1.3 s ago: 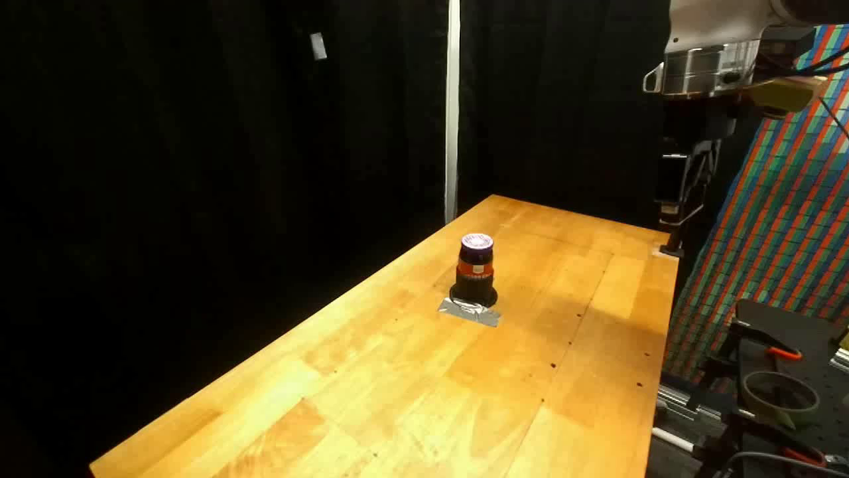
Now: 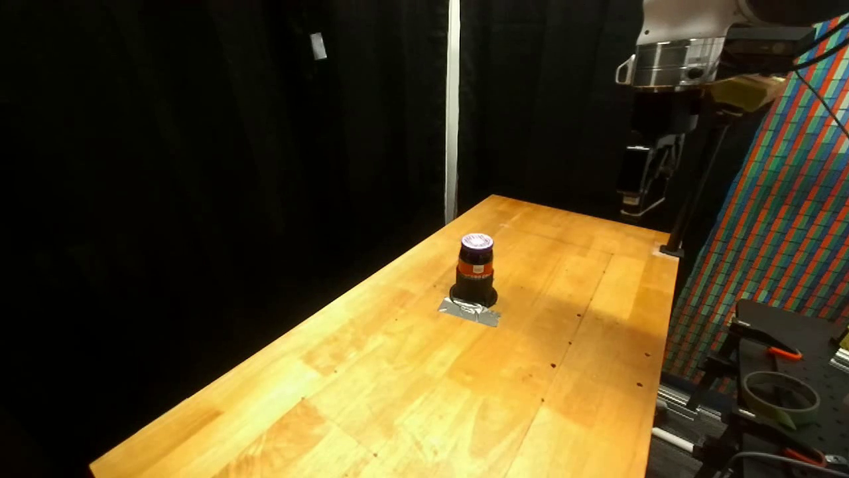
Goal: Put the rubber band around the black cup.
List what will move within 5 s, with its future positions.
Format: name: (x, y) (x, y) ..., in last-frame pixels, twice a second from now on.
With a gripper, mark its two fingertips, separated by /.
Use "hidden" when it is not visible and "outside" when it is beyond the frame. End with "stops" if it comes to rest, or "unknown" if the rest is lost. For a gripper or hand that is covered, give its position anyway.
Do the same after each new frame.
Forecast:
thin rubber band: (643, 208) (562, 214) (480, 220) (464, 228) (468, 235) (476, 242) (479, 246) (483, 249) (488, 255) (486, 261) (484, 262)
gripper: (653, 201)/(631, 219) (547, 201)/(522, 216) (489, 215)/(462, 228) (476, 225)/(449, 238) (484, 233)/(458, 247) (491, 239)/(466, 254) (493, 245)/(468, 259) (499, 245)/(476, 260) (514, 258)/(493, 274) (506, 268)/(491, 279) (503, 280)/(500, 282)

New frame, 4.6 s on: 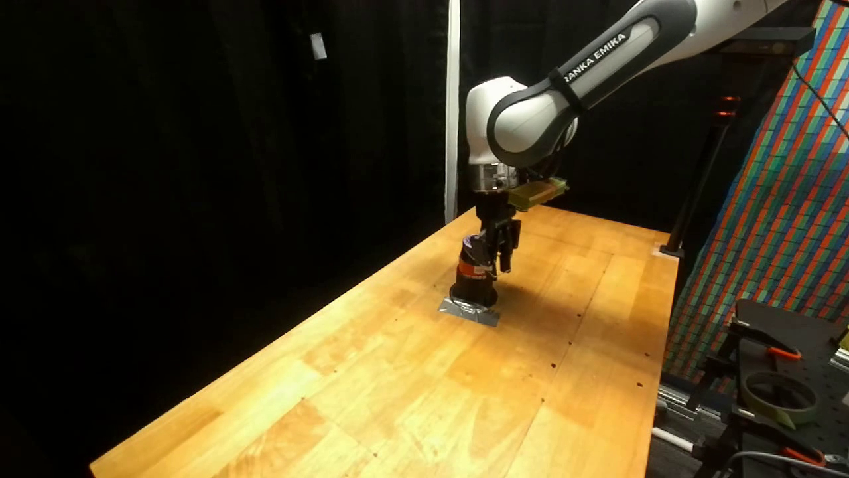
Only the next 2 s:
gripper: (506, 271)/(493, 280) (501, 281)/(499, 282) (503, 280)/(500, 281) (504, 266)/(501, 267) (503, 261)/(500, 261)

